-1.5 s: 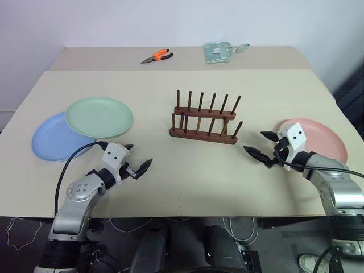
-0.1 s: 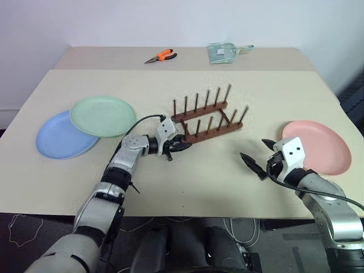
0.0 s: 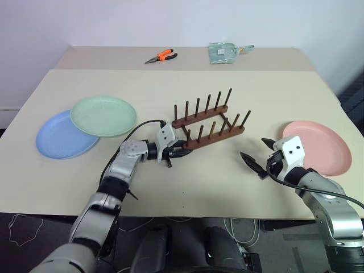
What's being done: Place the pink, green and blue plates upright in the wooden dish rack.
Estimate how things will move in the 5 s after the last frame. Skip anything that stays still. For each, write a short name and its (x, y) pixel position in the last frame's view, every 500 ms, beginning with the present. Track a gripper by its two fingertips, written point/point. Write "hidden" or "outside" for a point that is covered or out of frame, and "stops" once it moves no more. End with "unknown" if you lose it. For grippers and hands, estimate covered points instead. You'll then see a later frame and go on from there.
wooden dish rack: (209, 122) (211, 129) (212, 136) (210, 126) (208, 117) stops
pink plate: (316, 147) (316, 147) (316, 147) (314, 147) (312, 146) (319, 145) (263, 35) (241, 69) (242, 83) (242, 96) (243, 96)
left gripper: (187, 142)/(193, 150) (191, 156)/(196, 165) (195, 169)/(200, 179) (191, 153)/(196, 161) (183, 146)/(189, 152) (191, 148)/(197, 156) (179, 138)/(186, 144) (179, 138)/(186, 144) (165, 128)/(178, 136) (136, 108)/(157, 117) (71, 117)/(80, 111)
right gripper: (261, 139)/(239, 151) (251, 148)/(239, 156) (242, 158)/(239, 160) (262, 142)/(251, 150) (291, 129)/(268, 145) (297, 142)/(292, 148) (259, 40)/(254, 42) (243, 59)/(240, 61) (265, 50)/(246, 62) (272, 38)/(242, 65) (203, 77)/(187, 110)

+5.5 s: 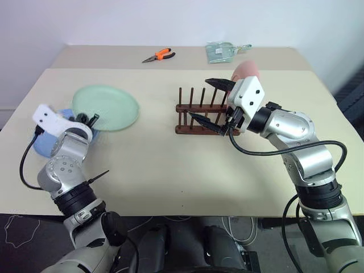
pink plate: (243, 96) (241, 96) (243, 96) (243, 96) (237, 94) stops
green plate: (106, 108) (179, 69) (185, 73) (201, 46) (211, 71) (209, 93) (209, 94) (211, 94) (209, 94) stops
blue plate: (67, 134) (64, 135) (65, 134) (65, 134) (61, 136) (61, 136) (61, 136) (63, 134) (103, 82) (147, 58) (156, 57)
left gripper: (81, 113)/(85, 119) (151, 67)/(149, 72) (157, 61)/(154, 68) (87, 90)/(109, 92) (152, 126)/(167, 134) (151, 127)/(174, 139) (67, 112)/(89, 106) (50, 143)/(55, 149) (78, 96)/(80, 102) (116, 70)/(115, 75) (109, 49)/(105, 56)
right gripper: (205, 80)/(188, 111) (184, 87)/(176, 121) (180, 102)/(177, 108) (205, 68)/(189, 70) (208, 67)/(205, 68) (217, 73)/(193, 73) (192, 41)/(171, 79) (163, 65)/(148, 106) (158, 80)/(149, 119) (151, 87)/(148, 115) (147, 97)/(148, 105)

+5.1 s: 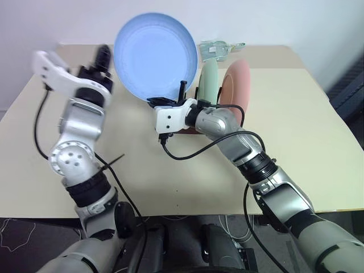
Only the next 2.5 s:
blue plate: (155, 58) (155, 44) (167, 55) (176, 84) (178, 90) (180, 93)
left gripper: (105, 45)/(101, 52) (51, 106)/(77, 106) (129, 133)/(146, 139) (142, 131)/(158, 141) (145, 133)/(161, 143) (135, 131)/(151, 141)
right gripper: (147, 99)/(148, 104) (146, 85)/(144, 89) (166, 49)/(162, 49) (176, 66)/(173, 67) (181, 61)/(164, 60) (238, 34)/(212, 47)

